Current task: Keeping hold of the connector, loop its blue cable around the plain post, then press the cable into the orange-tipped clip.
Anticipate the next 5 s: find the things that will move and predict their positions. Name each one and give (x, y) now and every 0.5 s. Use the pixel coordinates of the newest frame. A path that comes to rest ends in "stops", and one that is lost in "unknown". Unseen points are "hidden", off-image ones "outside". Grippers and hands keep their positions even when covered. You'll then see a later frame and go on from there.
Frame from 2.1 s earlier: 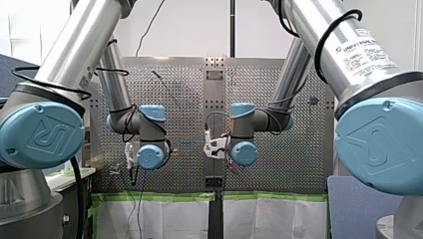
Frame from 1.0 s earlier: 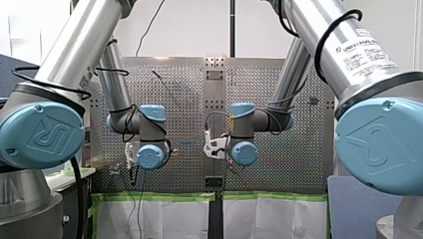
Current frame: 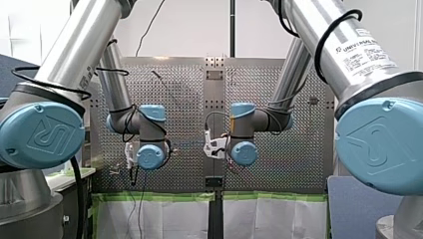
blue cable with connector: (149, 175) (149, 175) (149, 175) (149, 175) (150, 176) (150, 177) (151, 180) (151, 183) (148, 180) (143, 168) (141, 156)
robot's left gripper: (166, 146) (166, 146) (166, 146) (166, 146) (168, 148) (169, 151) (169, 151) (169, 151) (167, 143) (158, 128) (154, 108)
robot's right gripper: (227, 141) (227, 141) (227, 141) (227, 141) (227, 141) (227, 141) (232, 153) (241, 181) (232, 171) (216, 141) (214, 105)

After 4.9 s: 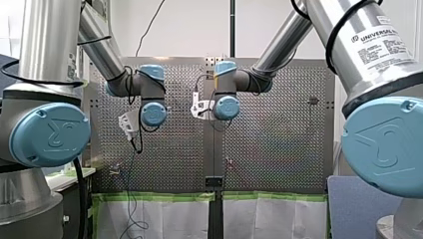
blue cable with connector: (140, 158) (144, 145) (141, 132) (138, 130) (138, 127) (134, 127) (136, 125) (138, 123) (137, 126) (138, 129) (140, 131)
robot's left gripper: (153, 113) (153, 87) (147, 62) (145, 63) (141, 61) (136, 68) (141, 71) (137, 61) (138, 69) (138, 80) (140, 88)
robot's right gripper: (214, 112) (214, 78) (218, 61) (213, 61) (210, 61) (205, 72) (206, 81) (209, 85) (210, 86) (209, 93) (211, 115)

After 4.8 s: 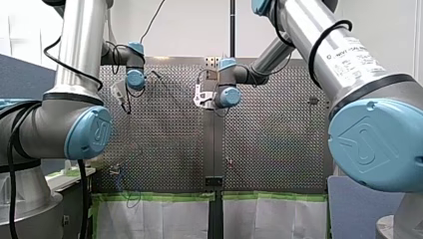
blue cable with connector: (139, 131) (143, 132) (151, 132) (155, 134) (157, 135) (160, 138) (163, 141) (165, 144) stops
robot's left gripper: (139, 86) (143, 96) stops
robot's right gripper: (209, 104) (210, 127) (210, 154) (214, 172) (225, 186) (234, 201) (242, 221) outside outside outside (260, 237)

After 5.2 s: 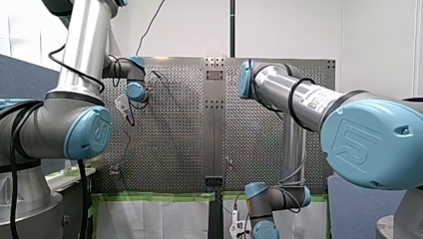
blue cable with connector: (166, 141) (165, 137) (163, 134) stops
robot's left gripper: (144, 97) (144, 97) (144, 97) (144, 98) (144, 98) (144, 98) (143, 103) (148, 108) (143, 106) (145, 101) (147, 101)
robot's right gripper: (258, 231) (254, 213) (254, 190) (257, 169) (257, 155) (258, 167) stops

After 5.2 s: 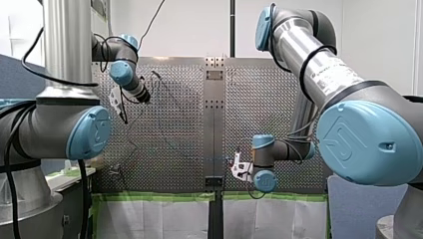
robot's left gripper: (147, 99) (144, 74) (140, 57) (147, 58) (151, 51) (152, 51) (153, 57) (156, 62) (167, 58) (180, 66) (179, 79)

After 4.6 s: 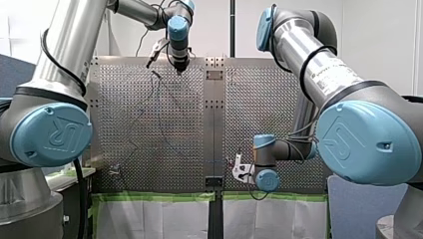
robot's left gripper: (182, 70) (178, 81) (173, 89) (169, 97) (161, 101) (158, 107) (162, 114) (162, 120) (161, 122) (163, 131) (164, 141)

